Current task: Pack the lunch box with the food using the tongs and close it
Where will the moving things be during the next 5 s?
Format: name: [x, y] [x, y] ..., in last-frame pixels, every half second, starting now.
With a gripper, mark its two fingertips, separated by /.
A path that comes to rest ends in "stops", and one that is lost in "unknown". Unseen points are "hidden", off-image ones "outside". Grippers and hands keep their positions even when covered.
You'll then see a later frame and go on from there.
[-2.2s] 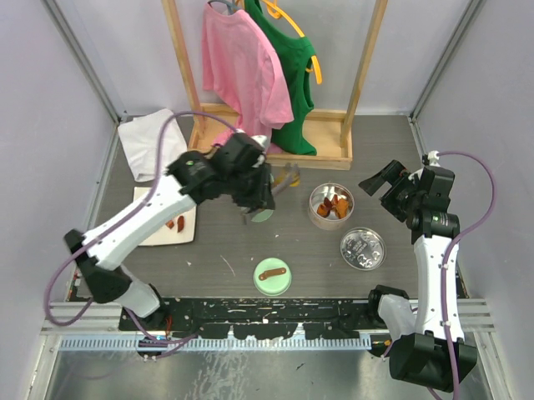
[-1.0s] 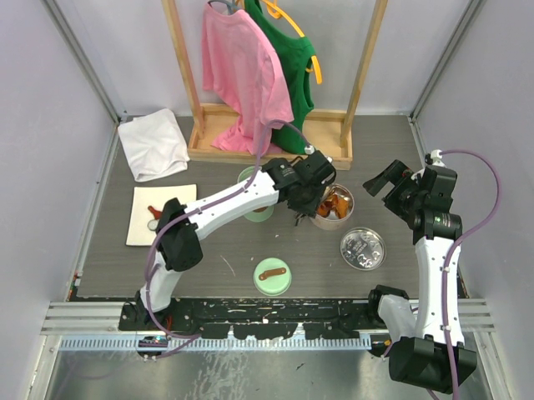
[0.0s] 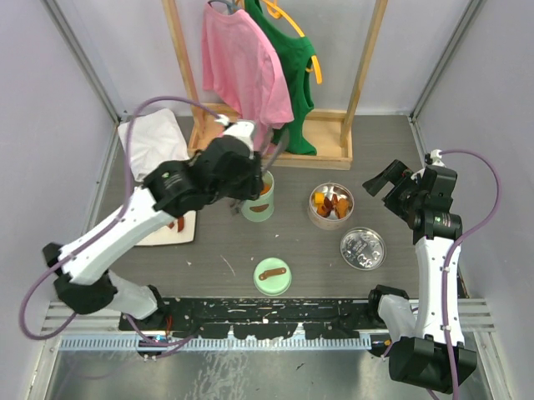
metal tongs: [260, 171] [175, 185] [158, 202] [148, 212] [148, 212] [149, 215] [150, 220] [151, 219] [148, 190] [157, 184] [202, 180]
red sausage piece: hidden [154, 212] hidden hidden hidden hidden hidden hidden [154, 167] [170, 160] [229, 154]
robot's left gripper: [249, 182]/[262, 184] [173, 198]/[187, 196] [149, 225]/[161, 219] [151, 227]/[161, 221] [153, 225]/[162, 218] [147, 224]/[157, 217] [152, 233]/[161, 227] [155, 230]/[161, 226] [152, 201]/[157, 197] [162, 196]/[167, 193] [206, 194]/[212, 191]

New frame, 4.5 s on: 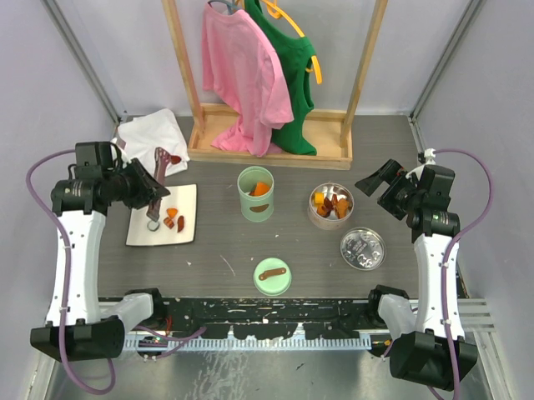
metal tongs: [158, 183] [206, 180] [262, 186] [295, 197] [308, 201] [303, 206] [263, 205] [222, 203] [188, 210] [175, 229] [173, 232]
red sausage piece: [172, 159] [235, 153] [292, 166] [322, 186] [333, 197] [332, 206] [331, 209] [330, 212] stops
robot's left gripper: [163, 196]/[168, 192] [209, 194]/[214, 191] [260, 201]/[266, 200] [292, 213]/[298, 213] [303, 218]/[309, 219] [303, 221]/[311, 222] [298, 214]/[311, 216] [235, 215]/[246, 216] [184, 222]/[195, 219] [169, 246]/[181, 243] [171, 247]/[182, 245]

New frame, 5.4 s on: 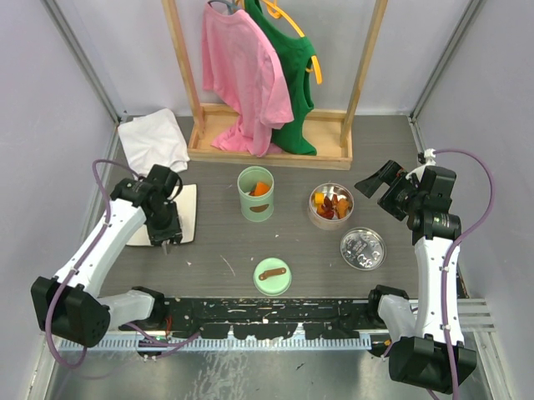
metal tongs: [170, 230] [173, 232] [172, 221] [186, 207] [219, 200] [269, 200] [310, 210] [312, 209] [302, 203] [291, 197] [222, 191]
dark reddish-brown meat strip: hidden hidden [179, 202] [200, 184] [240, 177] [289, 183] [329, 199] [336, 204] [332, 204] stops
robot's left gripper: [169, 246]/[178, 243] [172, 247]/[180, 245] [170, 234]/[178, 232] [186, 219]/[193, 216] [217, 214]/[223, 212] [267, 217]/[274, 217] [306, 223]/[313, 225] [307, 232]/[314, 235] [308, 230]/[320, 236] [286, 210]/[296, 215] [220, 204]/[229, 204]

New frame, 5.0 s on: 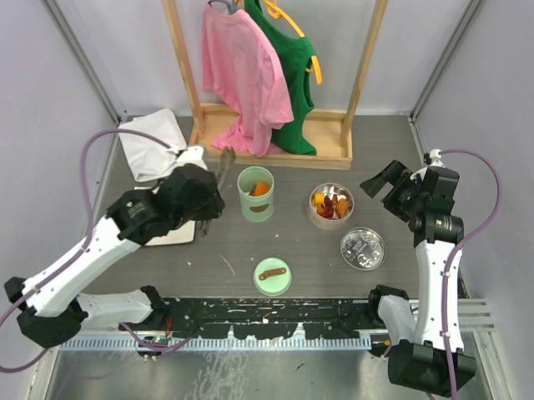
metal tongs: [214, 191] [182, 210] [168, 219] [168, 221] [171, 218] [173, 215] [180, 207] [216, 190] [269, 197] [299, 204] [313, 206]
orange chicken piece: hidden hidden hidden hidden hidden [181, 205] [193, 194] [236, 174] [288, 181] [317, 192] [332, 199]
robot's left gripper: [214, 203]/[223, 202] [170, 224]/[180, 220] [166, 232]/[177, 228] [165, 233]/[177, 229] [167, 231]/[179, 227] [172, 229]/[179, 227] [177, 217]/[184, 214] [210, 202]/[217, 199] [266, 212]/[274, 212] [306, 216]/[313, 218] [307, 217]/[316, 220]

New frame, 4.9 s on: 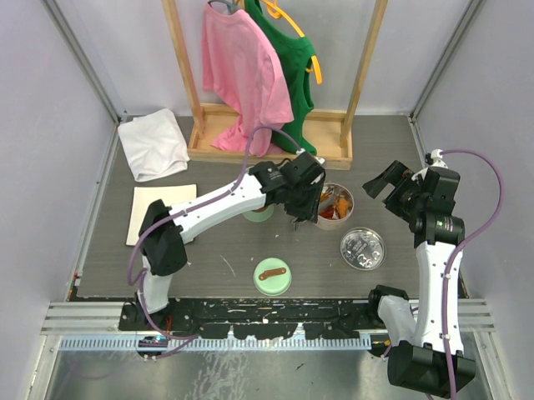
metal tongs: [314, 207] [308, 198] [243, 189] [180, 203] [167, 214] [165, 222] [164, 229] [167, 229] [175, 225] [198, 203] [265, 199]
striped pork belly cube: hidden hidden hidden hidden hidden hidden hidden hidden [185, 208] [211, 184] [286, 183]
robot's left gripper: [308, 218]/[315, 220] [305, 211]/[316, 214] [243, 200]/[253, 201] [168, 212]/[178, 208] [162, 235]/[172, 230] [162, 240]/[172, 235] [165, 244]/[175, 239] [169, 243]/[177, 239] [176, 238]/[183, 234] [197, 215]/[203, 212] [265, 216]/[272, 216]

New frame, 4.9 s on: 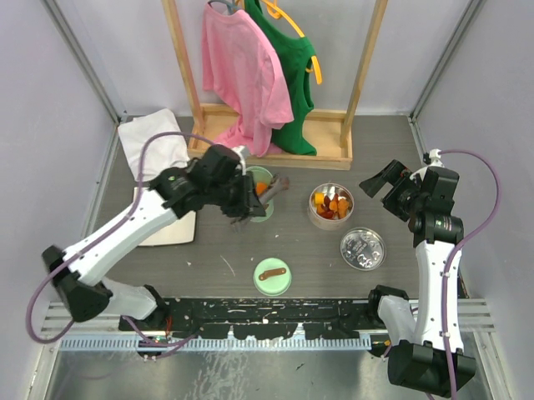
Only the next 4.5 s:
metal tongs: [261, 199] [298, 199] [319, 199] [313, 198] [268, 196] [161, 198] [151, 222] [151, 226] [152, 229] [154, 231]
striped pork belly cube: [282, 183] [316, 184] [335, 187] [331, 192] stops
robot's left gripper: [257, 214]/[264, 213] [303, 218]/[310, 219] [308, 213]/[315, 215] [305, 211]/[315, 214] [281, 193]/[291, 196] [167, 208]/[178, 204] [151, 238]/[163, 231] [151, 244]/[164, 236] [154, 245]/[164, 238] [155, 246]/[166, 239]

